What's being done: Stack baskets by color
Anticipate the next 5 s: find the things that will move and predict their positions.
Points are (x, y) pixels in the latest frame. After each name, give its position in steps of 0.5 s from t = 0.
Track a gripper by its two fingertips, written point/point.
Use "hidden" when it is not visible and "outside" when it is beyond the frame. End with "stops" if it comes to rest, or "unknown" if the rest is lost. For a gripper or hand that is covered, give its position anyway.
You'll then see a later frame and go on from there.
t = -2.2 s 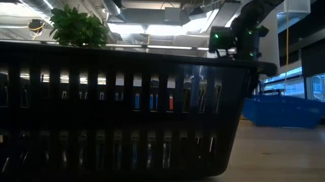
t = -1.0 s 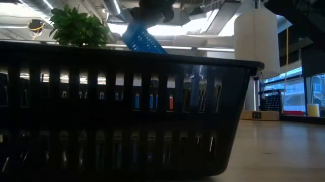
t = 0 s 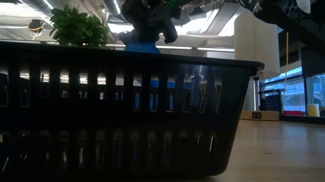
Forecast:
blue plastic basket: (151, 72) (153, 80) (155, 88) (156, 91) (157, 91) (158, 93) (159, 95) (159, 99) (158, 105) (158, 105) (176, 106)
stack of blue baskets: (153, 108) (155, 108) (157, 108) (157, 108) (157, 108) (157, 108) (157, 108) (157, 108) (157, 108) (157, 108) (176, 108)
robot's left gripper: outside outside outside outside outside outside outside outside outside (94, 0)/outside outside
robot's right gripper: (126, 58)/(126, 58) (138, 65)/(138, 65) (139, 71)/(137, 71) (137, 71)/(137, 71) (140, 71)/(140, 71) (140, 68)/(135, 69) (145, 67)/(145, 67) (149, 82)/(149, 82) (159, 62)/(159, 62) (180, 94)/(180, 94) (189, 111)/(189, 111)

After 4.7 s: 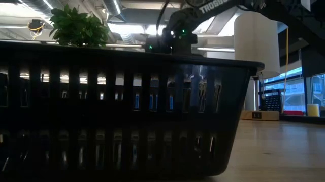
blue plastic basket: (160, 105) (186, 106) (196, 107) stops
stack of blue baskets: (160, 108) (186, 109) (196, 109) stops
robot's left gripper: outside outside outside outside (81, 1)/outside (59, 20)/(61, 17) (47, 38)/(48, 34) (52, 60)/(54, 56) (47, 82)/(48, 80) (51, 90)/(52, 88) (39, 109)/(39, 109)
robot's right gripper: (182, 108)/(182, 108) (191, 112)/(191, 112) (197, 109)/(197, 109) (186, 85)/(186, 85) (171, 37)/(171, 37) outside outside stops

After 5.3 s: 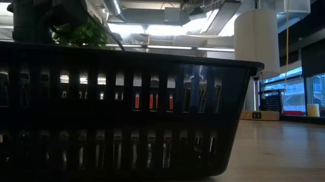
robot's left gripper: (39, 116)/(39, 116) (90, 86)/(90, 86) (113, 99)/(113, 99) (115, 100)/(116, 98) (127, 97)/(130, 93) (133, 48)/(135, 44) outside outside outside outside outside
robot's right gripper: outside outside outside outside outside outside outside outside outside (176, 31)/(167, 46) (157, 49)/(148, 63)

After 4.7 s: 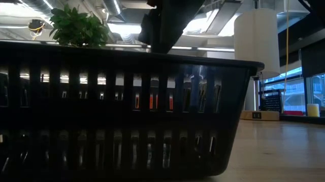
black slotted basket: (119, 112) (119, 112) (116, 109) (115, 63) (116, 64) (108, 50) (120, 70) (138, 93) (149, 99) (149, 99) (150, 94)
black slotted basket: hidden hidden hidden (97, 109) (97, 109) (97, 109) (114, 110) (135, 110) (148, 110) stops
robot's right gripper: (167, 45)/(158, 59) (152, 67)/(143, 79) (144, 99)/(135, 106) (132, 79)/(132, 80) (127, 61)/(127, 61) (111, 48)/(111, 48) (113, 69)/(113, 69) (140, 88)/(140, 88) (147, 91)/(143, 91) (145, 91)/(144, 91) (145, 83)/(144, 84)

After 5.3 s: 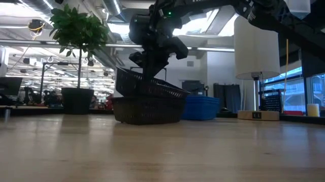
black slotted basket: (151, 89) (151, 97) (151, 97) (152, 97) (153, 103) (152, 108) stops
robot's left gripper: outside outside outside outside outside outside (81, 5)/(79, 2) (81, 4)/(78, 1) (82, 3)/outside outside outside
robot's right gripper: (146, 81)/(146, 81) (145, 83)/(141, 83) (142, 75)/(138, 76) (132, 73)/(132, 73) (129, 66)/(129, 66) (163, 24)/(163, 24) outside outside outside outside outside

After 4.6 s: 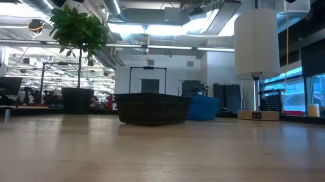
black slotted basket: (152, 108) (152, 108) (152, 108) (152, 108) (152, 108) (152, 108) (152, 108) (152, 108) (152, 108) (156, 108) (160, 108)
black slotted basket: (153, 111) (153, 111) (153, 111) (153, 111) (153, 111) (153, 111) (153, 111) (153, 111) (153, 111) (157, 111) (160, 111)
black slotted basket: hidden hidden hidden hidden hidden hidden (299, 45) (219, 51) (169, 52) (167, 62) (169, 76)
robot's right gripper: outside outside outside outside outside outside (314, 68)/(313, 68) (193, 47)/(193, 47) (154, 47)/(154, 47) (149, 62)/(149, 62) (155, 69)/(154, 69)

